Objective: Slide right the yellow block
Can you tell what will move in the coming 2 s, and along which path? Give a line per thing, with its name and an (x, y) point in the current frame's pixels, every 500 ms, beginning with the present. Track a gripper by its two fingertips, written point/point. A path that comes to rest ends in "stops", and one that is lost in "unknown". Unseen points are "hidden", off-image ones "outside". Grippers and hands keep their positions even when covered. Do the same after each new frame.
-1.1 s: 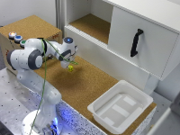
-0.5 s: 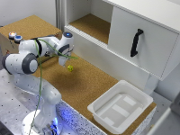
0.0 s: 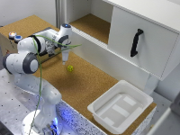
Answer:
gripper: (65, 60)/(64, 54) (64, 57)/(57, 53) (64, 59)/(56, 55) (65, 62)/(59, 59) (64, 61)/(63, 61)

